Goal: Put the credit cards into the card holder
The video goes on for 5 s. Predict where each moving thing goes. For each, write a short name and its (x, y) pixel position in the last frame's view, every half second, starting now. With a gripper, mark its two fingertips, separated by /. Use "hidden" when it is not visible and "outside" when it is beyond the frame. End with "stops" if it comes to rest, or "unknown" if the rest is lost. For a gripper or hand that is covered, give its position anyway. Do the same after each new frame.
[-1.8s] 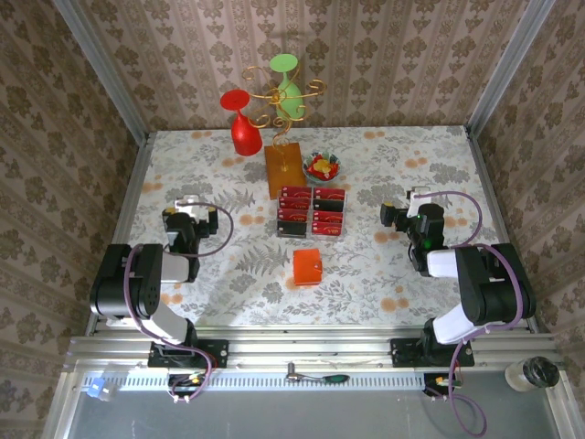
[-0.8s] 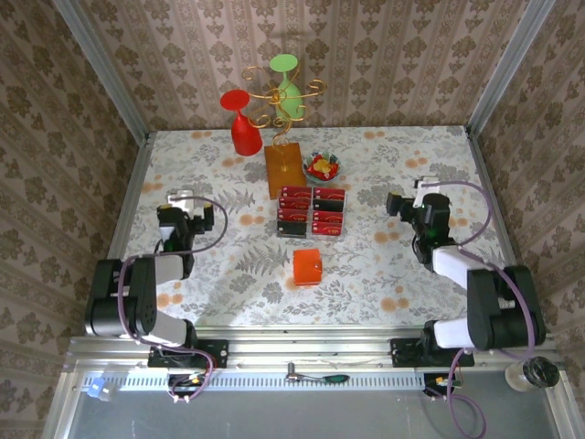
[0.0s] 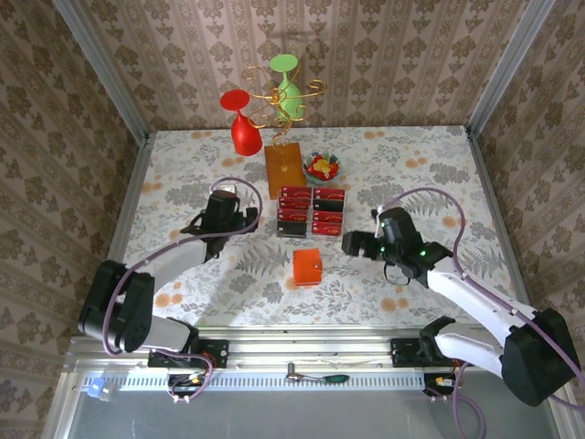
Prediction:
orange card holder wallet: (307, 267) (307, 267) (307, 267) (307, 267) (307, 267) (305, 266) (304, 266) (302, 258) (302, 241) (301, 229) (300, 224)
clear stand with red and black cards: (311, 212) (311, 212) (318, 212) (334, 210) stops
robot's left gripper: (218, 213)/(249, 212) (229, 219)/(260, 218) (244, 223)/(274, 223) (262, 219)/(291, 220) (243, 223)/(274, 221) (231, 233)/(262, 226) (231, 236)/(261, 226) (232, 235)/(262, 226) (256, 224)/(282, 216) (276, 218)/(297, 206) (291, 213)/(304, 201)
robot's right gripper: (346, 240)/(372, 242) (342, 259)/(367, 262) (342, 254)/(368, 257) (342, 253)/(369, 258) (322, 268)/(336, 273) (312, 275)/(324, 280) (312, 274)/(320, 278) (316, 273)/(316, 274) (313, 245)/(314, 245) (308, 229)/(308, 229) (306, 227)/(306, 227)

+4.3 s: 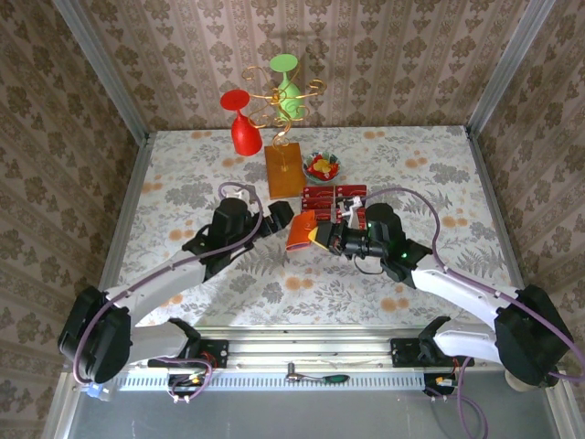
orange card holder wallet: (302, 230) (300, 226) (299, 221) (299, 219) (298, 220) (294, 225) (293, 228) (291, 231) (290, 222) (292, 218) (295, 213)
robot's left gripper: (268, 219)/(290, 208) (288, 215)/(305, 202) (294, 208)/(302, 199) (295, 207)/(300, 202) (296, 206)/(297, 205) (290, 212)/(291, 211) (286, 217)/(287, 216) (286, 218)/(287, 217) (284, 207)/(286, 206) (287, 204)/(288, 203) (289, 200)/(290, 199)
robot's right gripper: (310, 235)/(310, 235) (306, 227)/(307, 227) (310, 230)/(310, 231) (311, 230)/(312, 230) (314, 229)/(315, 230) (314, 216)/(331, 223) (297, 230)/(317, 231) (335, 248)/(352, 250) (321, 231)/(338, 237) (298, 215)/(311, 221) (315, 218)/(322, 223)

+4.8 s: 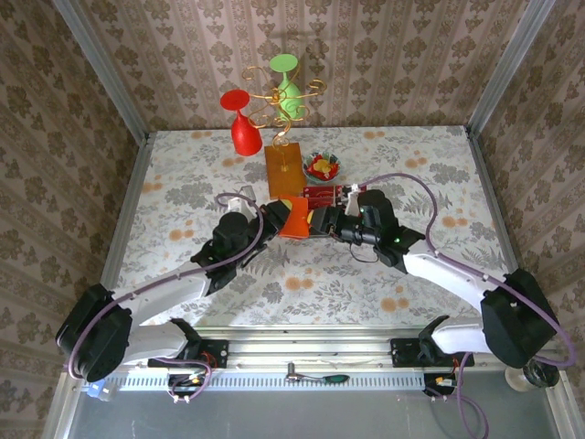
orange card holder wallet: (293, 217) (298, 207) (302, 197) (306, 187) (306, 199) (305, 210) (310, 226) (312, 231) (316, 236) (325, 239) (327, 243)
robot's left gripper: (288, 204)/(289, 203) (291, 197)/(292, 196) (294, 186)/(294, 185) (300, 177)/(300, 176) (302, 181)/(301, 174) (276, 202)/(286, 187) (284, 189)/(318, 185) (287, 205)/(322, 209) (285, 209)/(319, 215) (274, 221)/(308, 226) (264, 236)/(297, 242)
robot's right gripper: (309, 217)/(317, 222) (314, 214)/(320, 219) (315, 200)/(318, 205) (317, 193)/(318, 195) (317, 197)/(317, 197) (317, 212)/(317, 212) (322, 224)/(322, 224) (324, 228)/(324, 229) (327, 233)/(327, 233) (332, 235)/(333, 235) (336, 239)/(336, 239)

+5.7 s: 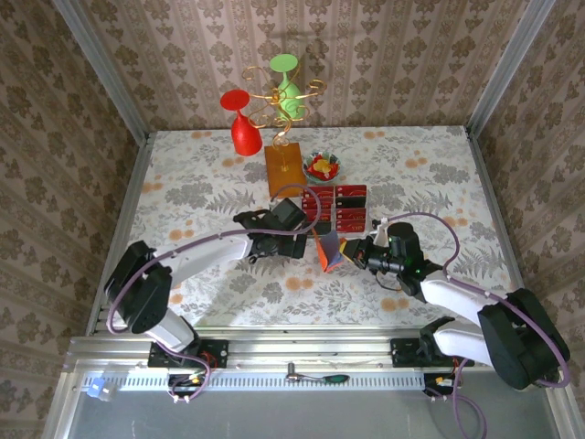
orange card holder wallet: (328, 250) (327, 252) (327, 252) (327, 253) (326, 256) (327, 263) stops
robot's left gripper: (263, 237)/(296, 244) (280, 211)/(315, 216) (292, 226)/(325, 235) (279, 235)/(309, 243) (276, 242)/(304, 254) (277, 245)/(303, 260) (278, 246)/(305, 260) (278, 246)/(304, 260) (277, 245)/(303, 259) (277, 245)/(303, 259) (280, 241)/(306, 255)
robot's right gripper: (339, 248)/(339, 249) (336, 251)/(337, 251) (336, 251)/(337, 251) (338, 250)/(338, 251) (339, 252)/(340, 253) (341, 260)/(342, 261) (346, 264)/(349, 267) (364, 256)/(369, 261) (348, 258)/(348, 258) (329, 263)/(329, 263) (346, 256)/(347, 256)

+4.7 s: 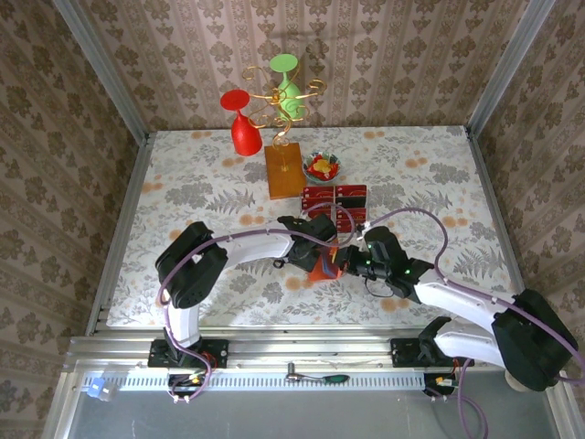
robot's right gripper: (334, 256)/(334, 257) (350, 260)/(351, 260) (342, 259)/(353, 261) (336, 260)/(351, 261) (335, 252)/(350, 253) (333, 246)/(345, 244) (336, 251)/(337, 251) (335, 251)/(351, 247) (327, 255)/(345, 250) (338, 251)/(338, 250) (349, 265)/(350, 265)

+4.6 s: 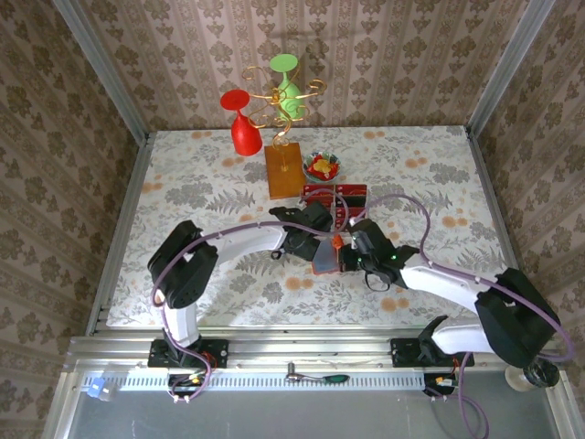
orange card holder wallet: (326, 255) (333, 257) (340, 260) (346, 262) (348, 262) (348, 263) (349, 264) (350, 265) (343, 265) (340, 265) (347, 263)
robot's left gripper: (278, 235)/(304, 247) (279, 236)/(307, 247) (280, 237)/(308, 247) (301, 221)/(332, 232) (300, 234)/(330, 247) (303, 230)/(334, 243) (310, 230)/(341, 242) (307, 234)/(337, 247) (285, 245)/(314, 258) (284, 248)/(312, 262) (287, 244)/(315, 258)
robot's right gripper: (341, 254)/(342, 254) (351, 266)/(351, 266) (352, 268)/(352, 269) (352, 268)/(353, 268) (353, 269)/(353, 270) (353, 270)/(354, 270) (354, 271)/(354, 271) (354, 271)/(355, 272) (354, 271)/(355, 272) (354, 269)/(358, 271) (369, 260)/(375, 264)

